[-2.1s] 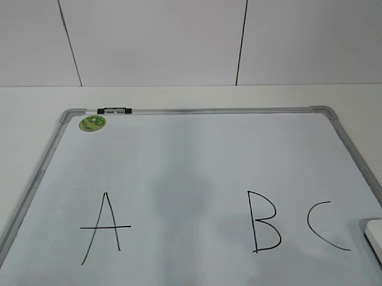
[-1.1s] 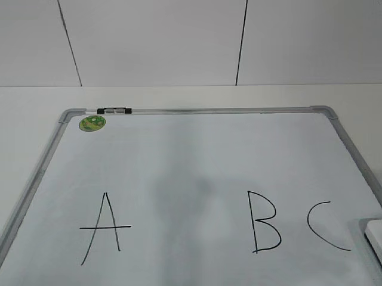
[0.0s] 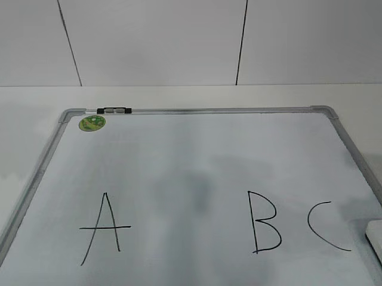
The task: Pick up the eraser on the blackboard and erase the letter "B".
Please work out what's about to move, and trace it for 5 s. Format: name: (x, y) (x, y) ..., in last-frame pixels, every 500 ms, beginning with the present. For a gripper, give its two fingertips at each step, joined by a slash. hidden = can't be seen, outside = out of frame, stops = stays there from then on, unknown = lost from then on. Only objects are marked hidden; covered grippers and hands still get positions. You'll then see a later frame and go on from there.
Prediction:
robot's left gripper: outside (14, 142)/(28, 143) (42, 161)/(55, 162) (48, 166)/(52, 166) stops
robot's right gripper: outside outside outside outside outside outside outside outside (380, 260)/outside (381, 266)/outside outside

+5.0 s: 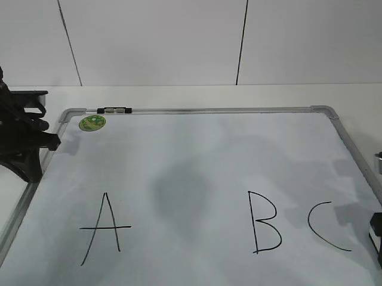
white board eraser: (381, 245) (381, 245) hidden (342, 241) (293, 247) (284, 247) (275, 221) (266, 195) (271, 187) (263, 191) (277, 213)
robot's right gripper: outside outside outside (301, 233)/(341, 225) (261, 248)/(296, 234) (257, 254)/(291, 239) (249, 237)/(281, 221) (247, 190)/(278, 183) (248, 186)/(279, 178) (241, 193)/(270, 181) (242, 177)/(275, 166)

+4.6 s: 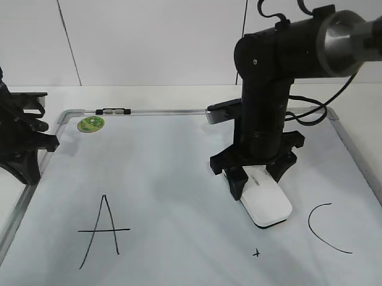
white board eraser: (259, 194) (283, 221) (268, 241) (249, 253) (257, 252) (272, 242) (272, 237) (254, 238) (248, 231) (265, 210) (270, 176)
robot's right gripper: (236, 194)/(266, 183) (251, 188)/(285, 175) (240, 246)/(273, 225) (224, 268)/(256, 248) (229, 269)/(261, 249) (256, 243)/(289, 231) (254, 239)/(287, 226) (215, 243)/(246, 225) (216, 242)/(248, 225) (249, 203)/(281, 198) (242, 180)/(273, 175)

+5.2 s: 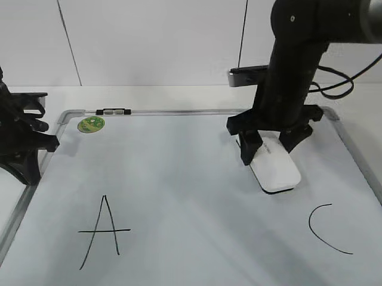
white board eraser: (269, 161) (320, 141) (351, 148) (355, 163) (354, 173) stops
robot's left gripper: (48, 170)/(50, 170) (48, 170)/(50, 170) (48, 170)/(49, 170) (48, 170)/(49, 170) (48, 170)/(50, 170) (48, 170)/(50, 170) (48, 170)/(50, 170) (48, 170)/(50, 170) (48, 170)/(50, 170) (37, 164)/(55, 166) (24, 125)/(43, 127)
robot's right gripper: (245, 162)/(276, 156) (303, 132)/(336, 131) (326, 145)/(359, 144) (332, 163)/(365, 161) (332, 173)/(364, 173) (332, 173)/(364, 173) (330, 163)/(365, 163) (326, 137)/(362, 137) (332, 88)/(367, 91) (355, 50)/outside outside

